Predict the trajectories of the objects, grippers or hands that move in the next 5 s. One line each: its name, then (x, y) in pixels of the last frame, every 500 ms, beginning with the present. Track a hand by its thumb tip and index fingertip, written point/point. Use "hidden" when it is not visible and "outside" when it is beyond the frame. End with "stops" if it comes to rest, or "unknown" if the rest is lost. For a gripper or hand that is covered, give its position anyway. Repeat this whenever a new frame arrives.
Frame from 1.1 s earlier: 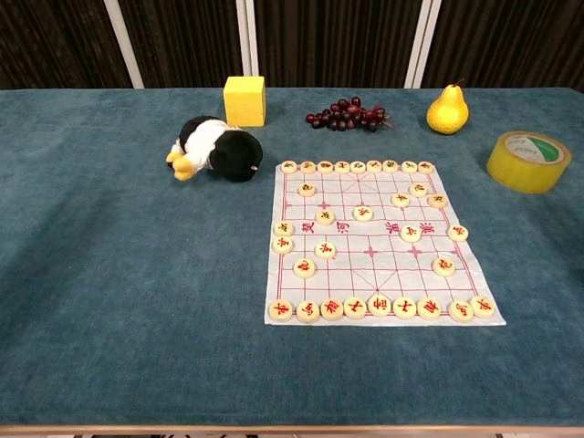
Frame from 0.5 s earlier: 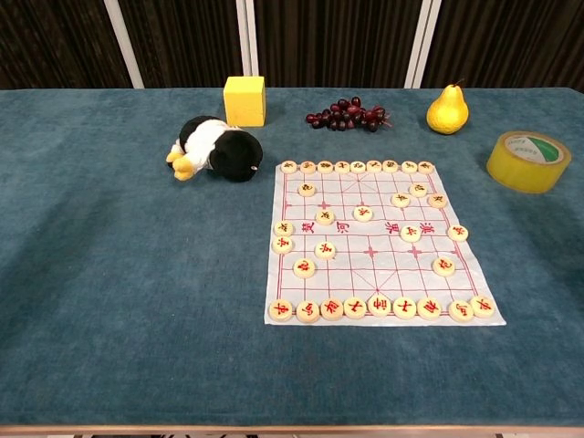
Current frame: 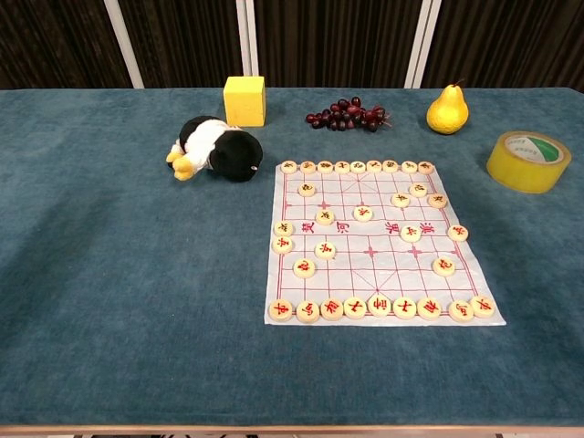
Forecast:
round wooden chess piece with red character: (411, 234) (411, 234) (411, 234) (411, 234) (411, 234) (411, 234) (411, 234) (411, 231) (408, 215) stops
grey robot hand with black fingers: outside (464, 149)/(443, 110) (422, 209)/(408, 179) (415, 224)/(406, 199) (416, 242)/(408, 214) (414, 246)/(407, 219) (411, 247)/(406, 223) (409, 240)/(408, 222) (406, 224)/(405, 205) (403, 222)/(402, 203) (403, 220)/(402, 203)

